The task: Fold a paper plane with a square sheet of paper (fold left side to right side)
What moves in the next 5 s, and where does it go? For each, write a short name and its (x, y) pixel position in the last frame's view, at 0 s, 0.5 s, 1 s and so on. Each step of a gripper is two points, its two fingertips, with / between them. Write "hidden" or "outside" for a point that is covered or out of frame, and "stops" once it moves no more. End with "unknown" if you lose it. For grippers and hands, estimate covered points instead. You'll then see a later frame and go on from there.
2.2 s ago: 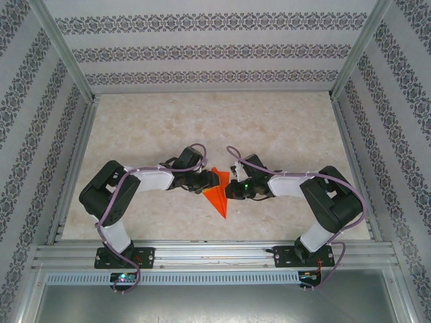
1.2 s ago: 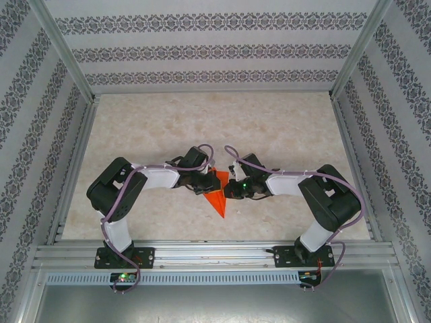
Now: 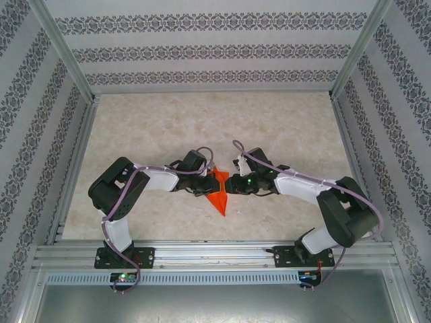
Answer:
robot's right gripper: (225, 190)/(230, 190) (227, 202)/(231, 203) (218, 207)/(218, 207) (218, 210)/(218, 210) (219, 212)/(219, 212) (219, 213)/(219, 213) (219, 214)/(219, 214) (221, 220)/(221, 220) (228, 204)/(228, 204) (220, 204)/(220, 204) (219, 203)/(219, 203)

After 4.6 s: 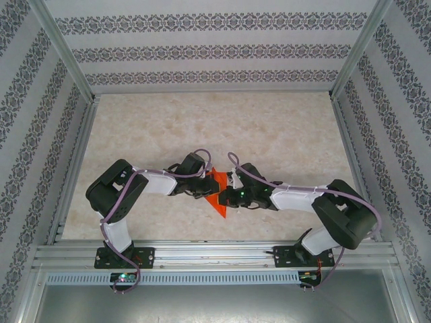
robot's left gripper: (219, 192)/(219, 192) (219, 192)/(219, 192) (219, 191)/(219, 191) (216, 188)/(216, 188) (214, 180)/(214, 180) (211, 170)/(212, 169) (201, 160)/(202, 159) (217, 183)/(218, 182) stops

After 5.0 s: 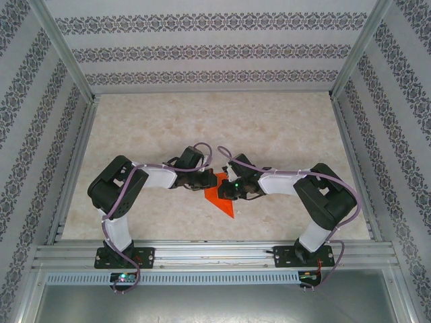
orange folded paper: (220, 191) (220, 191) (220, 191) (220, 191) (220, 191) (220, 191) (219, 191) (218, 191) (218, 191) (217, 184) (218, 166)
robot's left gripper: (217, 185)/(217, 185) (217, 185)/(217, 185) (217, 185)/(217, 185) (217, 185)/(217, 185) (217, 185)/(217, 185) (217, 185)/(217, 185) (217, 185)/(217, 185) (214, 176)/(218, 175) (198, 176)/(204, 174) (189, 168)/(198, 167) (197, 155)/(203, 157)
robot's right gripper: (219, 196)/(219, 196) (221, 200)/(221, 200) (225, 205)/(225, 205) (228, 209)/(228, 209) (231, 214)/(231, 214) (239, 223)/(239, 223) (232, 197)/(240, 198) (226, 190)/(233, 191) (222, 189)/(228, 190) (223, 182)/(223, 182) (229, 159)/(229, 159)

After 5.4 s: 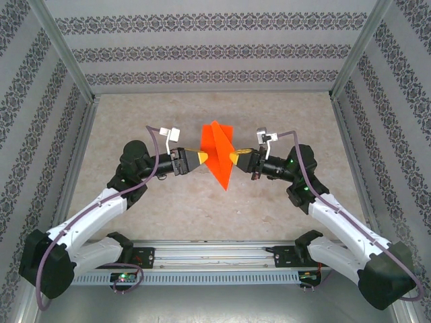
orange folded paper: (218, 150) (213, 155) (212, 157) (213, 157) (215, 157) (215, 156) (214, 155) (211, 153) (216, 151) (223, 160) (229, 170)
robot's left gripper: (205, 154)/(208, 156) (210, 154)/(212, 156) (209, 155)/(212, 157) (210, 155)/(211, 156) (210, 155)/(210, 155) (211, 154)/(211, 154) (210, 153)/(210, 153) (208, 151)/(209, 152) (182, 146)/(189, 149) (152, 149)/(162, 150) (147, 151)/(158, 151)
robot's right gripper: (230, 156)/(230, 156) (222, 161)/(222, 161) (222, 161)/(222, 161) (222, 161)/(222, 160) (222, 161)/(222, 160) (231, 165)/(237, 161) (218, 175)/(222, 172) (218, 165)/(219, 165) (222, 165)/(222, 165) (241, 165)/(241, 165) (237, 175)/(237, 175)

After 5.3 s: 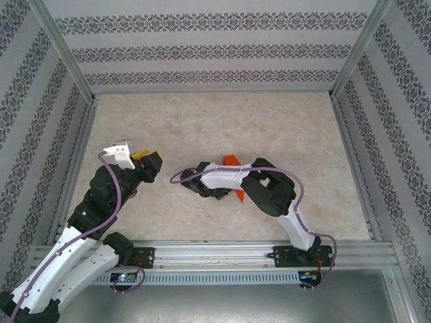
orange folded paper: (233, 176) (233, 176) (233, 176) (233, 176) (233, 176) (233, 176) (233, 176) (233, 176) (227, 183) (224, 189) (225, 194)
robot's left gripper: (149, 151)/(159, 151) (151, 152)/(162, 151) (156, 151)/(168, 151) (168, 156)/(182, 156) (192, 167)/(202, 164) (208, 174)/(216, 169) (217, 172)/(224, 167) (223, 168)/(225, 167) (219, 172)/(219, 172) (217, 184)/(218, 184) (218, 185)/(218, 185)
robot's right gripper: (233, 183)/(233, 183) (224, 187)/(232, 183) (218, 175)/(241, 168) (239, 171)/(261, 174) (249, 177)/(266, 185) (252, 177)/(267, 185) (255, 175)/(270, 184) (257, 176)/(272, 185) (248, 181)/(264, 188) (232, 186)/(243, 189) (226, 188)/(232, 190)

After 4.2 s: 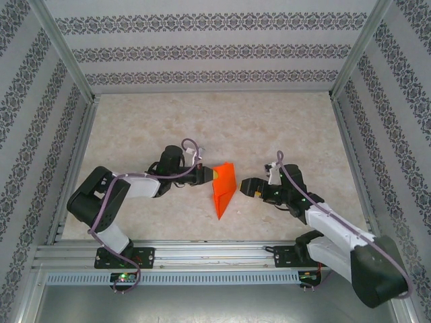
orange folded paper: (224, 186) (224, 191) (225, 196) (225, 198) (225, 198) stops
robot's left gripper: (217, 176)/(218, 176) (218, 184)/(218, 184) (218, 185)/(218, 185) (216, 186)/(217, 186) (215, 187)/(216, 187) (199, 179)/(206, 182) (215, 204)/(224, 213) (223, 208)/(232, 218) (219, 208)/(228, 217) (220, 210)/(225, 215) (222, 213)/(223, 214)
robot's right gripper: (240, 186)/(253, 191) (228, 187)/(238, 191) (226, 187)/(231, 189) (228, 182)/(232, 184) (230, 182)/(230, 182) (232, 181)/(232, 181) (233, 180)/(233, 180) (234, 180)/(235, 180) stops

